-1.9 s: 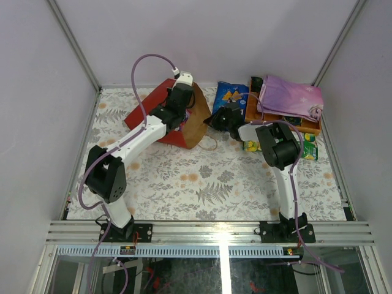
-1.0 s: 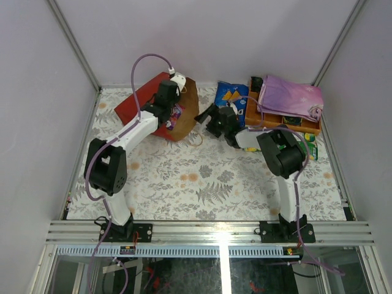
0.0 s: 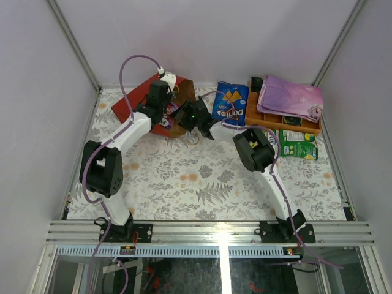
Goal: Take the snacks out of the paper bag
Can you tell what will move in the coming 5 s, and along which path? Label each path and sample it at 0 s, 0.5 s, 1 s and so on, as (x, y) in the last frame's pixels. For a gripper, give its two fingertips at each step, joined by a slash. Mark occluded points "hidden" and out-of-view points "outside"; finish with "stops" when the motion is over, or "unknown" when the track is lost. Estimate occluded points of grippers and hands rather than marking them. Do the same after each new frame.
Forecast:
purple Fox's candy packet: (167, 115) (166, 115) (174, 123) (203, 147) (245, 173) (260, 176) (263, 178) (271, 175) (284, 178) stops
right gripper: (171, 115)/(179, 124) (171, 119)/(175, 123) (179, 126)/(181, 128) (207, 144)/(209, 147) (248, 165)/(250, 168) (260, 172)/(263, 177) (249, 165)/(259, 174) (260, 157)/(270, 171) (278, 157)/(285, 173) (274, 165)/(281, 181) (275, 163)/(283, 180)

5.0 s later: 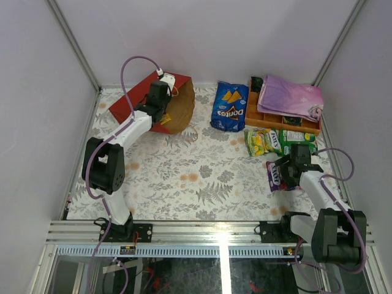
red paper bag: (156, 102) (156, 102) (156, 102) (156, 104) (157, 110) stops
purple Fox's candy packet: (286, 176) (295, 175) (296, 176) stops
yellow M&M's packet: (162, 119) (162, 119) (162, 119) (162, 121) (162, 127) (163, 129) (164, 130) (164, 130) (164, 130) (183, 134) (218, 134)
left gripper: (168, 85)/(171, 86) (168, 85)/(171, 86) (168, 85)/(171, 86) (168, 85)/(171, 86) (165, 86)/(168, 87) (169, 89)/(172, 90) (170, 91)/(173, 92) stops
right gripper: (275, 162)/(284, 180) (285, 161)/(293, 179) (287, 161)/(295, 179) (279, 150)/(288, 169) (223, 121)/(232, 134) (179, 125)/(187, 132) (168, 128)/(173, 132) (172, 126)/(174, 129) (172, 126)/(174, 129) (190, 128)/(192, 130) (214, 127)/(216, 129)

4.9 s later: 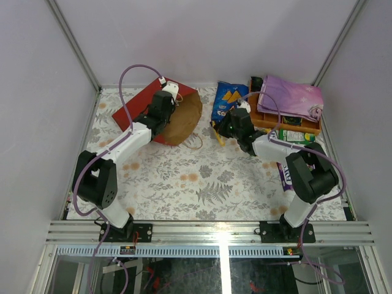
yellow M&M's packet: (218, 134) (218, 137) (219, 143) (215, 141) (203, 138) (215, 143) (210, 142) (207, 148) (207, 151) (206, 151) (215, 153)
right gripper: (214, 127)/(216, 129) (216, 128)/(218, 130) (221, 138)/(222, 140) (212, 132)/(214, 134) (201, 128)/(203, 130) (218, 140)/(219, 142) (208, 135)/(210, 137) (216, 144)/(226, 147) (212, 149)/(221, 153) (200, 150)/(205, 155) (210, 152)/(214, 157)

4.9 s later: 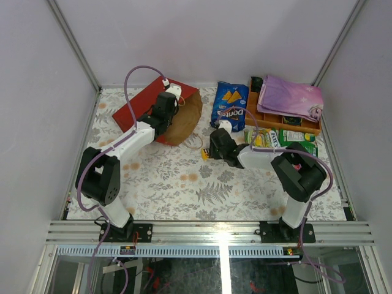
yellow M&M's packet: (214, 153) (226, 148) (233, 145) stops
right gripper: (209, 153)/(213, 157) (219, 146)/(225, 151) (224, 136)/(234, 141) (219, 133)/(231, 138) (211, 133)/(225, 136) (197, 130)/(211, 132) (183, 129)/(197, 135) (173, 133)/(187, 140) (168, 136)/(181, 145) (167, 135)/(177, 146) (167, 134)/(174, 146)

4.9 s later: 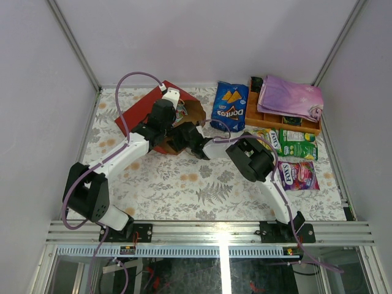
purple Fox's candy packet: (163, 129) (166, 131) (170, 134) (205, 143) (234, 157) (242, 172) (231, 181) (224, 186) (225, 185) (244, 183) (261, 185)
right gripper: (167, 134)/(173, 146) (173, 136)/(177, 143) (179, 137)/(180, 140) (206, 141)/(207, 144) (235, 153)/(238, 156) (204, 158)/(215, 170) (197, 180)/(210, 180) (201, 189)/(214, 185) (217, 178)/(229, 179) (230, 177)/(242, 179) (244, 177)/(256, 180)

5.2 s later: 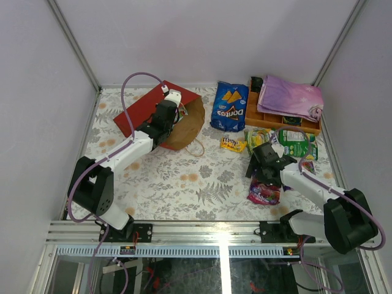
purple Fox's candy packet: (264, 187) (264, 186) (264, 185) (261, 180) (259, 179) (256, 179) (253, 177) (257, 177) stops
right gripper: (248, 176)/(260, 180) (253, 173)/(260, 175) (256, 169)/(259, 171) (250, 165)/(255, 167) (250, 164)/(257, 166) (249, 176)/(257, 178) (248, 178)/(255, 180) (253, 175)/(260, 178) (252, 185)/(260, 187) (255, 181)/(263, 184) (269, 172)/(276, 177)

